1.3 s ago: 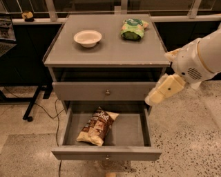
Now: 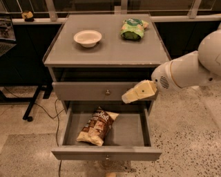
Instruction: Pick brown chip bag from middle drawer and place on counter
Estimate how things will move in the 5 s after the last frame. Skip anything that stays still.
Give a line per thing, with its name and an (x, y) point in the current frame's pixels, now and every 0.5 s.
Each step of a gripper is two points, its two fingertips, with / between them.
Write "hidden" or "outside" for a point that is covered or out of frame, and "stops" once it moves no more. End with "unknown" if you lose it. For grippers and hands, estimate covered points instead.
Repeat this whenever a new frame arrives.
robot gripper: (124, 100)/(155, 74) (122, 99)/(157, 77) (120, 101)/(155, 81) (116, 105)/(149, 90) (107, 112)/(135, 101) (100, 116)/(127, 105) (97, 116)/(123, 107) (95, 115)/(122, 109) (95, 113)/(121, 108) (97, 113)/(122, 109) (98, 113)/(123, 110)

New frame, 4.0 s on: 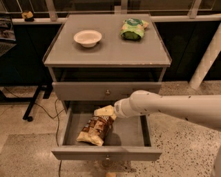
robot gripper: (95, 113)/(121, 108) (97, 113)/(122, 109) (98, 113)/(123, 110) (98, 113)/(122, 112) (98, 113)/(121, 113) (95, 113)/(117, 113) (92, 113)/(114, 114) (92, 115)/(113, 114) (92, 117)/(113, 116) (92, 119)/(112, 117) (92, 120)/(112, 117)

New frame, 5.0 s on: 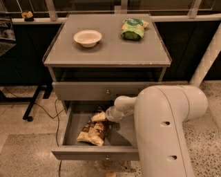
brown chip bag: (97, 127) (97, 127) (96, 127) (95, 127) (97, 126) (99, 125) (101, 124) (105, 124) (107, 124) (107, 122) (107, 121)
robot gripper: (92, 120)/(112, 117) (96, 120)/(107, 117) (98, 121)/(104, 118) (97, 121)/(102, 118) (98, 120)/(103, 118) (100, 120)/(105, 118) (103, 120)/(107, 118) (107, 122)/(111, 119) (110, 124)/(114, 121) (109, 122)/(114, 119) (108, 120)/(113, 117)

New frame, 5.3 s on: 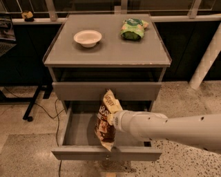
brown chip bag: (107, 120) (107, 119) (106, 113) (108, 106) (107, 100) (104, 96) (103, 96) (107, 78) (111, 61) (116, 46) (126, 36)
robot gripper: (108, 119)/(113, 115) (107, 118)/(111, 115) (105, 113)/(111, 110) (107, 107)/(113, 104) (106, 99)/(112, 96) (103, 94)/(110, 91) (102, 94)/(109, 91) (106, 75)/(114, 71) (110, 56)/(119, 52) (116, 39)/(125, 35) (125, 28)/(134, 24)

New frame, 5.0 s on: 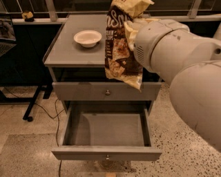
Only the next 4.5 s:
brown chip bag: (126, 36) (125, 32) (128, 26) (131, 22) (135, 24) (126, 22) (116, 19) (111, 15) (110, 17) (110, 20)
robot gripper: (125, 28)/(134, 24) (125, 25)/(134, 20) (128, 18)/(137, 14) (133, 14)/(141, 11) (138, 17)/(145, 13) (126, 14)/(133, 11) (115, 11)/(121, 8) (108, 7)/(115, 4) (107, 9)/(114, 6) (106, 11)/(113, 8)

